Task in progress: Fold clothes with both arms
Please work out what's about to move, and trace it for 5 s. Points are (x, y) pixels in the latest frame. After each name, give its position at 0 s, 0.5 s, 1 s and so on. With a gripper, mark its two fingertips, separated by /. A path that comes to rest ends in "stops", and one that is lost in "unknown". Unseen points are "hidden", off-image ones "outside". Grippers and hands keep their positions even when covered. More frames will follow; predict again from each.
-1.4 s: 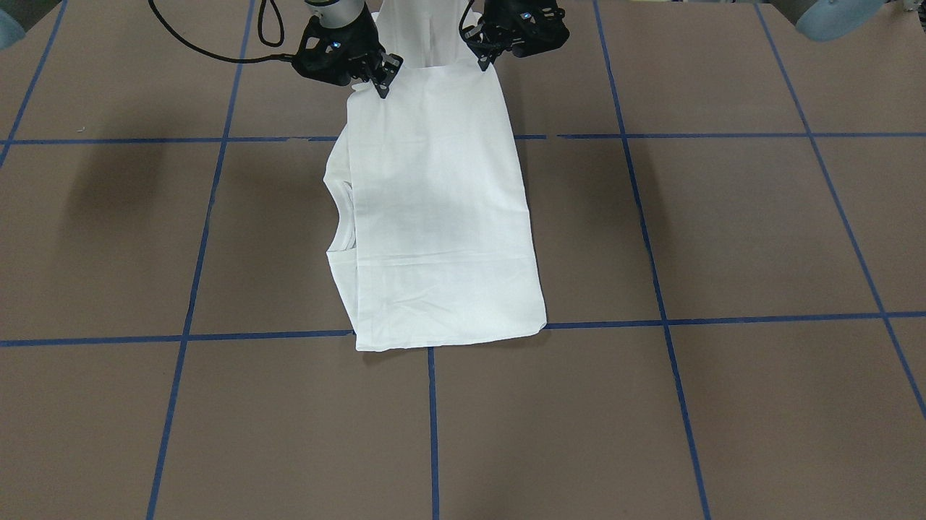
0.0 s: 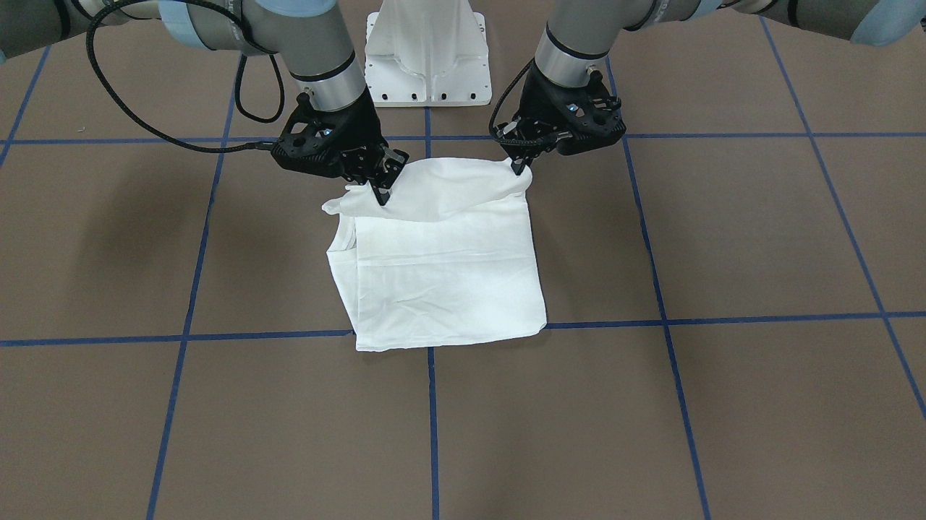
white shirt: (438, 256) (438, 266) (438, 276) (438, 278) (438, 279) stops
robot's left gripper: (519, 171)/(517, 172) (525, 232)/(523, 233) (527, 269)/(525, 270) (531, 281)/(529, 281) (531, 281)/(529, 282) (540, 283)/(530, 287) (609, 291)/(561, 311) (751, 284)/(693, 291) outside/(880, 243) outside outside
robot's right gripper: (382, 202)/(378, 201) (391, 234)/(387, 232) (396, 272)/(392, 270) (386, 299)/(382, 297) (388, 300)/(384, 299) (396, 304)/(371, 295) (401, 306)/(349, 288) (276, 323)/(215, 317) (48, 316)/outside outside outside

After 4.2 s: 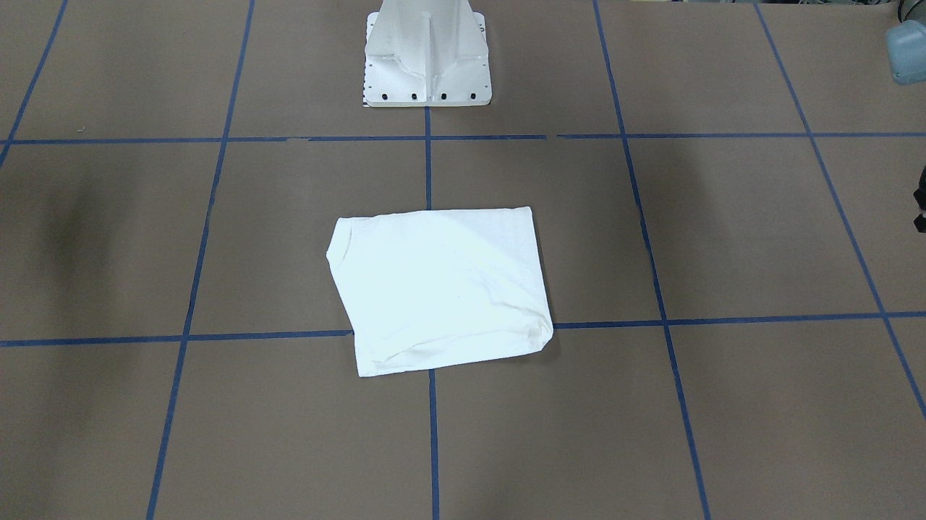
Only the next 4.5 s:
robot's left gripper: outside/(920, 229) outside outside outside outside outside stops

